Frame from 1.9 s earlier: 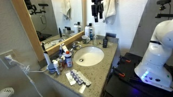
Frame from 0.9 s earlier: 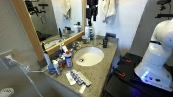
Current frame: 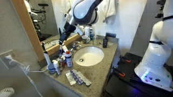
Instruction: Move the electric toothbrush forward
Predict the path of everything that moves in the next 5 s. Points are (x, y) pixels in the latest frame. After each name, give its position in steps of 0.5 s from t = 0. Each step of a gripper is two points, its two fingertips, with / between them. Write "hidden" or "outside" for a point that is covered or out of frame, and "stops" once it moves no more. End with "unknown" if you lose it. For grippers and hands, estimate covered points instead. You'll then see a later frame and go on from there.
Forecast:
white electric toothbrush: (47, 56) (47, 56) (47, 56) (47, 57) (47, 57) (46, 56) (46, 56) (44, 55) (42, 52) (40, 49) (38, 46)
white corded charging base: (50, 67) (50, 67) (50, 67) (50, 67) (50, 67) (49, 67) (49, 66) (47, 65) (46, 63) (44, 60) (43, 58)
gripper: (65, 40)/(61, 44) (55, 48)/(50, 53) (52, 49)/(48, 55) (50, 50)/(45, 56) (47, 51)/(44, 56) (45, 52)/(44, 54) (44, 52)/(43, 54) (42, 51)/(41, 53) (41, 49)/(39, 50) (38, 45)/(36, 47) (36, 42)/(34, 44)

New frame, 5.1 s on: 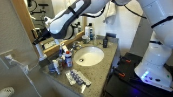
white electric toothbrush: (38, 46) (39, 46) (41, 50) (43, 54) (44, 56) (42, 54) (41, 47) (45, 40) (55, 33) (67, 35) (72, 41)
white corded charging base: (43, 58) (44, 58) (46, 62) (48, 65) (49, 67) stops
gripper: (36, 41)/(34, 43) (36, 40)/(34, 42) (41, 47)/(39, 48) (43, 50)/(41, 52) (43, 52)/(41, 54) (41, 51)/(40, 53) (39, 43)/(37, 45) (41, 33)/(38, 35) (52, 27)/(50, 28) (67, 31)/(65, 32) (73, 39)/(71, 40)

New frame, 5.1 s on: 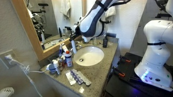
white electric toothbrush: (73, 43) (72, 45) (72, 47) (72, 49) (71, 47) (72, 49) (74, 50) (77, 52) (79, 54) (80, 55) (76, 58)
gripper: (73, 39)/(71, 40) (72, 41)/(69, 42) (71, 43)/(69, 45) (71, 45)/(69, 46) (70, 43)/(68, 44) (71, 44)/(69, 45) (74, 47)/(72, 48) (76, 47)/(75, 48) (77, 50)/(75, 51) (79, 50)/(78, 51) (76, 55)/(75, 56)

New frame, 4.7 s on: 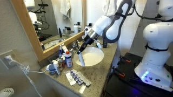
white electric toothbrush: (81, 56) (73, 60) (68, 61) (68, 61) (67, 61) stops
gripper: (78, 52)/(78, 53) (71, 56)/(70, 58) (66, 57)/(66, 59) (65, 57)/(65, 59) (64, 57)/(64, 59) (64, 57)/(64, 58) (65, 56)/(65, 58) (64, 55)/(65, 58) (65, 53)/(66, 58) stops

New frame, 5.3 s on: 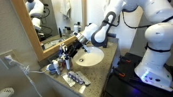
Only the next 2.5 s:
gripper: (65, 54)/(66, 59) (65, 53)/(65, 58) (64, 52)/(64, 56) (66, 52)/(65, 56) (69, 52)/(68, 57) (75, 53)/(74, 58)

